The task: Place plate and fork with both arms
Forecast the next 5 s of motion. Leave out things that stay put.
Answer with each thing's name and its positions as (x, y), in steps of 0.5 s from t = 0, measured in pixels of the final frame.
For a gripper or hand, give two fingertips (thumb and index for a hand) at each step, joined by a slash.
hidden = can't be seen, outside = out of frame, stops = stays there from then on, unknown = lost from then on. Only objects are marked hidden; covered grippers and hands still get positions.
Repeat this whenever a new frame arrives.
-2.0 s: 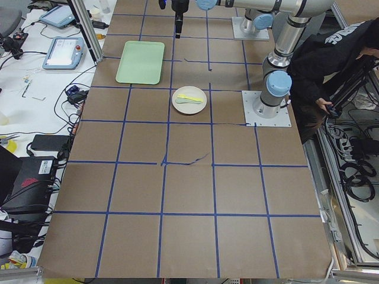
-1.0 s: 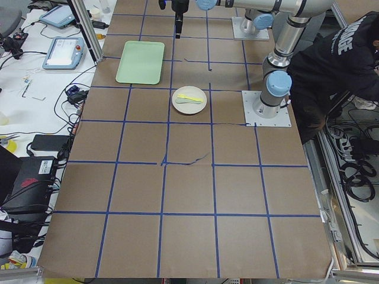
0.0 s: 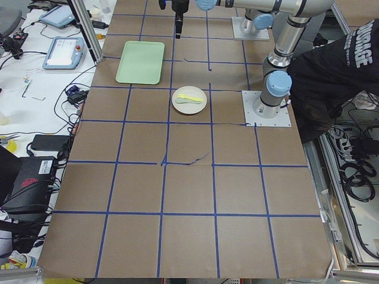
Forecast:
round cream plate: (189, 100) (189, 100) (189, 100) (189, 100) (189, 100) (189, 100) (186, 98) (183, 95) (167, 82) (148, 67) (139, 58)
yellow plastic fork: (190, 98) (190, 98) (190, 98) (190, 98) (190, 98) (190, 98) (187, 96) (184, 93) hidden hidden hidden
right gripper: (178, 38)/(178, 37) (177, 54)/(177, 51) (177, 69)/(177, 66) (178, 84)/(178, 81) (182, 99)/(182, 96) (186, 114)/(186, 110) (184, 113)/(184, 110) (180, 108)/(180, 106) (163, 96)/(163, 94) (142, 81)/(142, 79) (131, 73)/(132, 70)
human hand on the left: outside outside outside outside outside outside outside (332, 48)/(330, 44) outside outside (367, 89)/(369, 93)

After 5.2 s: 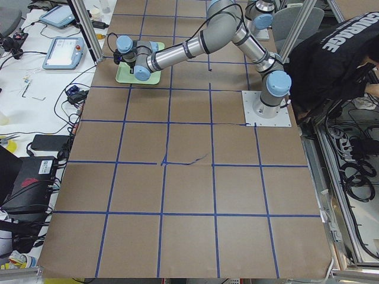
right gripper: (131, 73)/(132, 69) (143, 65)/(141, 62) (155, 58)/(152, 56) (168, 56)/(165, 53) (180, 53)/(179, 50) (187, 51)/(187, 48) stops
human hand on the left: (367, 89)/(369, 93) (345, 57)/(345, 64) (328, 33)/(328, 43) (328, 33)/(329, 41) (327, 34)/(331, 39) (326, 34)/(331, 38) (326, 33)/(331, 38) stops
human hand on the right: outside outside (332, 32)/(329, 39) (332, 32)/(328, 40) (332, 32)/(327, 41) (332, 38)/(328, 46) (331, 52)/(329, 58) (330, 65)/(331, 70) stops

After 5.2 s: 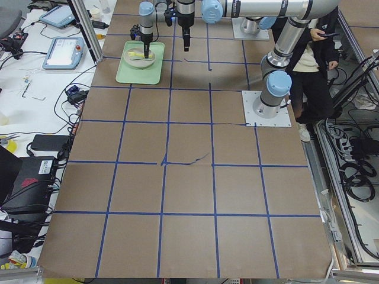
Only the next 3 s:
yellow plastic fork: (140, 54) (139, 50) (138, 45) (139, 43) (142, 43) (144, 45) (145, 46)
left gripper: (146, 58)/(146, 56) (146, 53)/(146, 51) (145, 48)/(145, 47) (145, 45)/(145, 44) (148, 45)/(148, 43) (151, 36)/(151, 34) (154, 28)/(154, 26)

